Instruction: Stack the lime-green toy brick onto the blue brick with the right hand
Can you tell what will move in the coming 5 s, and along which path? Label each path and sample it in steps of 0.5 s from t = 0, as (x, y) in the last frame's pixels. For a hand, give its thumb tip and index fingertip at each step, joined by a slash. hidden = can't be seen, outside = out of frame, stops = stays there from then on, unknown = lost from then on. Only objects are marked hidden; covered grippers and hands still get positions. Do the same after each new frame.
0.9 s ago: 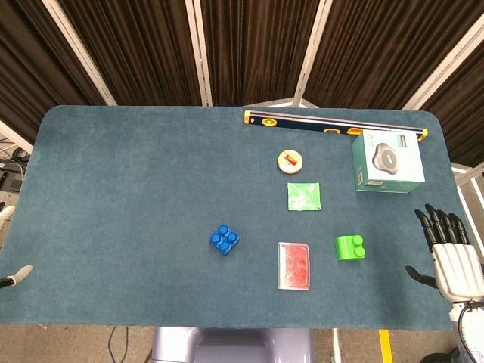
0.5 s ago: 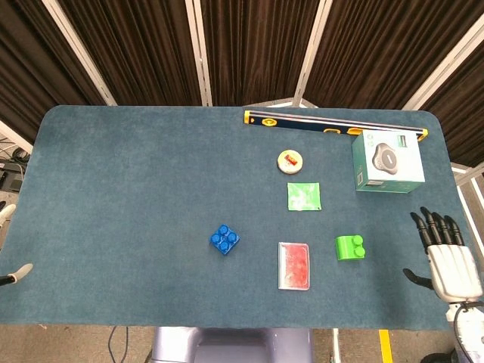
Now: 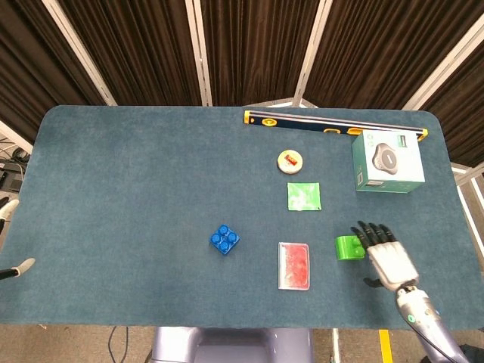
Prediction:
lime-green toy brick: (350, 247) (351, 249) (346, 246) (340, 240) hidden hidden hidden hidden hidden hidden (225, 238)
left robot hand: (33, 260)/(17, 201) (30, 260)/(12, 202) (29, 260)/(11, 202) (28, 258)/(11, 200) (21, 257)/(5, 200) (15, 257)/(0, 201) stops
right robot hand: (365, 280)/(352, 228) (357, 270)/(343, 229) (348, 261)/(333, 227) (314, 252)/(298, 229) (248, 248)/(230, 239) (213, 249)/(195, 243) (213, 248)/(195, 240) (215, 249)/(198, 241) (216, 249)/(199, 241) (214, 250)/(187, 234) (248, 221)/(227, 199)

